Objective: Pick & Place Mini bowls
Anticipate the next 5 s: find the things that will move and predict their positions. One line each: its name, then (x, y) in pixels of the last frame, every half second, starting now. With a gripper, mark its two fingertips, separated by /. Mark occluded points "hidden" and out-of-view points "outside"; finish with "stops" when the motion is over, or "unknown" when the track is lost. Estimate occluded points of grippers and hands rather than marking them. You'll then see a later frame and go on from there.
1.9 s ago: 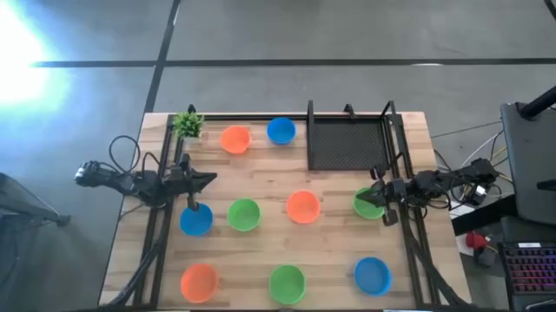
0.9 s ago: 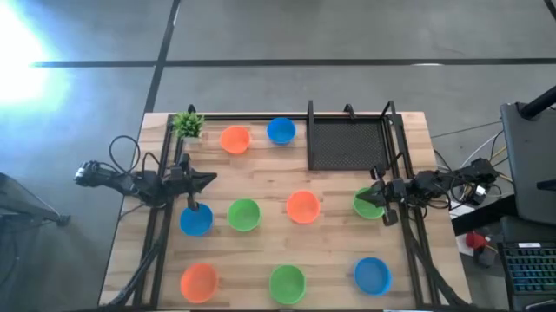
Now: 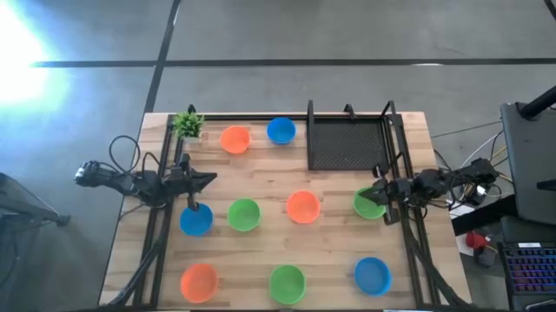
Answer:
robot's left gripper: (217, 177)/(217, 177) (217, 177)/(217, 177) (217, 177)/(217, 177) (217, 177)/(217, 177) (216, 175)/(216, 175) (215, 174)/(215, 174) (215, 164)/(215, 164) (218, 160)/(218, 160) (221, 154)/(222, 155) (232, 147)/(236, 151) (235, 144)/(239, 147)
robot's right gripper: (360, 194)/(360, 194) (379, 181)/(379, 181) (376, 162)/(376, 161) (377, 160)/(377, 160) (375, 154)/(375, 154) (374, 155)/(374, 155) (373, 155)/(373, 155) (373, 156)/(373, 155) (373, 155)/(373, 155) (374, 150)/(374, 150) (374, 149)/(374, 149)

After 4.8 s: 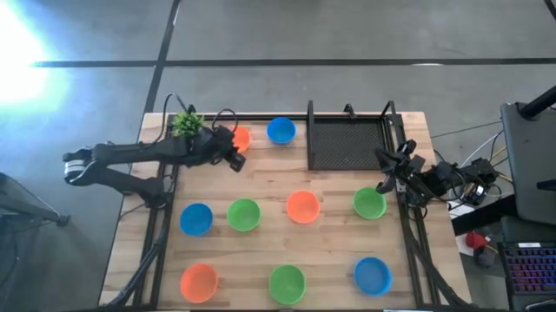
orange mini bowl: (235, 140) (235, 140) (235, 140) (235, 140) (235, 140) (239, 138) (247, 133) (263, 134) (270, 137) (275, 141) (279, 142)
robot's left gripper: (234, 144)/(239, 147) (236, 141)/(241, 144) (242, 144)/(246, 147) (243, 147)/(247, 150) (245, 149)/(245, 149) (248, 149)/(248, 149) (257, 145)/(257, 145) (270, 148)/(270, 148) (276, 152)/(276, 152) (277, 154)/(277, 154) (281, 155)/(281, 155)
robot's right gripper: (374, 149)/(374, 149) (374, 149)/(374, 149) (374, 149)/(374, 149) (374, 149)/(374, 149) (374, 149)/(374, 149) (374, 149)/(374, 149) (375, 147)/(375, 147) (360, 148)/(360, 148) (338, 142)/(338, 142) (315, 148)/(315, 148) (302, 152)/(302, 151)

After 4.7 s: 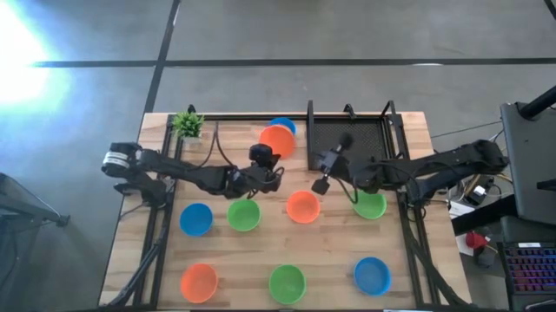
orange mini bowl: (277, 142) (280, 142) (279, 141) (280, 143) (281, 144) (281, 145) (282, 146) (285, 143) (304, 127) (332, 122) (352, 128)
robot's right gripper: (308, 151)/(308, 151) (301, 149)/(301, 149) (298, 150)/(298, 150) (296, 147)/(301, 140) (295, 143)/(300, 137) (297, 141)/(298, 140) (298, 140)/(298, 140) (300, 136)/(300, 136) (317, 117)/(317, 117) (357, 108)/(357, 108) (360, 118)/(360, 118)

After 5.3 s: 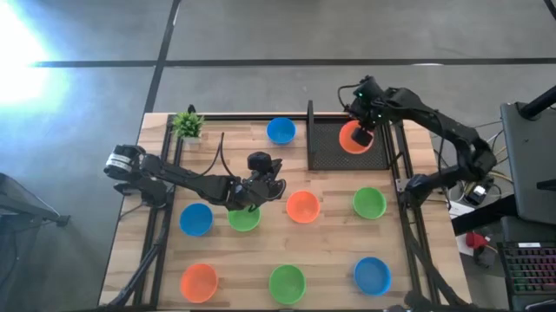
orange mini bowl: (356, 137) (362, 133) (366, 132) (368, 130) (369, 129) (373, 127) (373, 127) (373, 127) hidden (373, 127) (373, 127)
robot's left gripper: (280, 159)/(281, 164) (280, 159)/(281, 163) (280, 159)/(281, 163) (280, 159)/(281, 163) (280, 159)/(281, 163) (280, 159)/(281, 163) (278, 154)/(280, 158) (276, 148)/(277, 153) (273, 140)/(273, 145) (269, 138)/(269, 143) (272, 136)/(272, 141)
robot's right gripper: (362, 125)/(362, 125) (367, 121)/(367, 120) (370, 118)/(370, 118) (369, 117)/(369, 117) (371, 116)/(371, 114) (371, 117)/(372, 114) (366, 116)/(367, 114) (361, 121)/(363, 119) (354, 137)/(355, 135) (350, 142)/(351, 140) (349, 141)/(350, 139)

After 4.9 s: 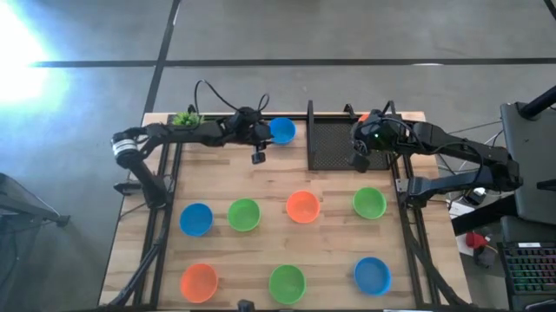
blue mini bowl: (281, 131) (281, 130) (281, 130) (281, 130) (282, 130) (281, 130) (273, 127) (274, 121) (280, 132) (285, 140) (283, 140)
robot's left gripper: (272, 137)/(273, 141) (276, 138)/(276, 142) (276, 138)/(277, 142) (277, 136)/(278, 140) (276, 138)/(277, 142) (276, 140)/(276, 144) (275, 141)/(275, 141) (276, 137)/(276, 137) (282, 144)/(282, 144) (286, 155)/(286, 155) (281, 152)/(281, 152)
robot's right gripper: (349, 141)/(350, 139) (349, 141)/(350, 139) (348, 141)/(349, 138) (348, 140)/(349, 138) (348, 140)/(349, 138) (348, 140)/(349, 138) (348, 140)/(349, 138) (342, 137)/(343, 135) (329, 142)/(330, 139) (319, 145)/(321, 137) (306, 144)/(307, 138)

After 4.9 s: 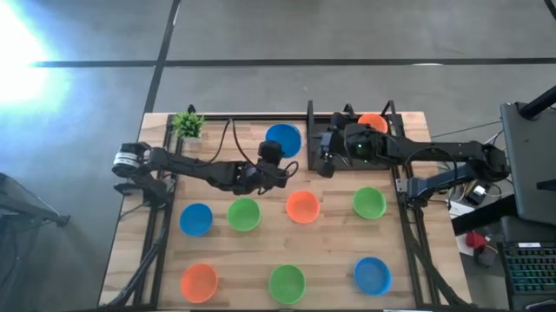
blue mini bowl: (283, 140) (281, 140) (279, 140) (278, 140) (277, 140) (278, 140) (280, 140) (281, 140) (287, 135) (293, 129) (320, 110)
robot's right gripper: (306, 144)/(308, 137) (298, 142)/(300, 135) (291, 137)/(293, 132) (291, 135)/(294, 131) (291, 135)/(294, 131) (292, 135)/(294, 131) (296, 138)/(298, 134) (297, 136)/(297, 135) (297, 136)/(297, 136) (305, 122)/(305, 122) (333, 100)/(333, 100)

